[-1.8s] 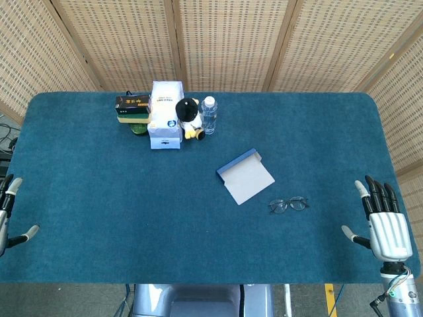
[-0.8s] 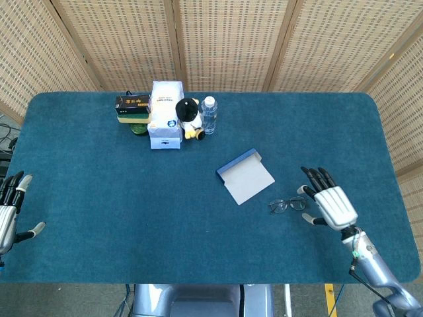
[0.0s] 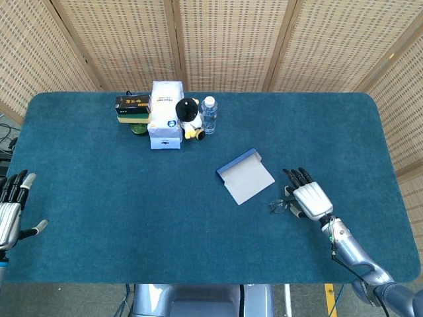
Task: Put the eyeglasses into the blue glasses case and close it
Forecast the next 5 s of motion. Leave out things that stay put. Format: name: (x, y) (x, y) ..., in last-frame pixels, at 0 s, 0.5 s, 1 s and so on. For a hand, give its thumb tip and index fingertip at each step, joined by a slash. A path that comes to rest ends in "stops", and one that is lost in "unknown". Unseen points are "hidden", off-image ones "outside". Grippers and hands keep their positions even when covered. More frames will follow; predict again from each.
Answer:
thin-framed eyeglasses: (289, 205) (289, 205) (289, 204) (285, 197) (273, 182) (262, 174) (255, 173) (248, 172) stops
left robot hand: (47, 221)/(34, 174) (46, 221)/(34, 174) (45, 221)/(33, 174) (45, 220)/(32, 173) (44, 218)/(30, 171) (41, 216)/(26, 169) (39, 215)/(23, 168) stops
right robot hand: (291, 206)/(287, 195) (289, 205)/(286, 197) (287, 204)/(285, 198) (283, 198)/(281, 191) (272, 183)/(269, 176) (261, 175)/(257, 168) (254, 174)/(249, 168) (247, 173)/(242, 167) (243, 174)/(236, 166) (240, 175)/(227, 156) (234, 179)/(216, 152)

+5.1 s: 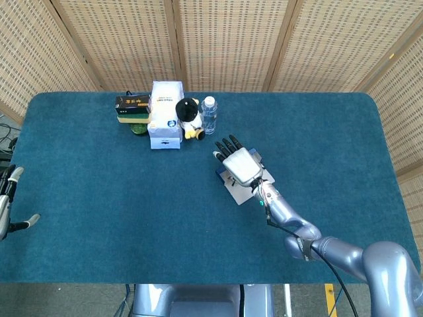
thin-framed eyeglasses: (246, 174) (246, 174) (249, 176) (263, 188) (271, 195) (275, 198) stops
blue glasses case: (245, 176) (245, 176) (249, 179) (263, 192) (271, 199) (274, 201) (274, 201) (274, 201) (274, 201) (274, 199) (275, 195)
left robot hand: (38, 215)/(22, 168) (37, 213)/(19, 166) (38, 214)/(21, 167) (42, 216)/(27, 169) (46, 218)/(32, 171) (48, 220)/(35, 172) (49, 220)/(37, 173) stops
right robot hand: (233, 180)/(214, 153) (229, 177)/(217, 153) (241, 175)/(231, 158) (257, 181)/(249, 165) (267, 184)/(258, 162) (267, 201)/(259, 177) (265, 218)/(256, 197) (266, 224)/(256, 205) (268, 225)/(258, 206) (268, 222)/(259, 205) (270, 217)/(263, 202)

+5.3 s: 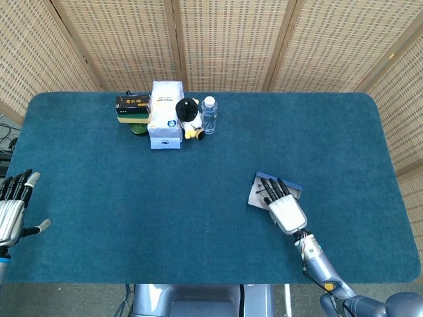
thin-framed eyeglasses: (276, 194) (273, 203) (270, 215) (270, 220) (272, 219) hidden hidden hidden hidden hidden hidden
blue glasses case: (275, 193) (272, 201) (270, 214) (271, 221) (270, 219) (267, 217) stops
right robot hand: (272, 213)/(265, 199) (270, 216)/(265, 205) (273, 227)/(266, 216) (275, 231)/(267, 219) (272, 227)/(262, 214) (271, 226)/(253, 201) (275, 231)/(250, 196) (274, 232)/(249, 199) (271, 228)/(252, 202) (269, 225)/(254, 203) (274, 230)/(251, 196)

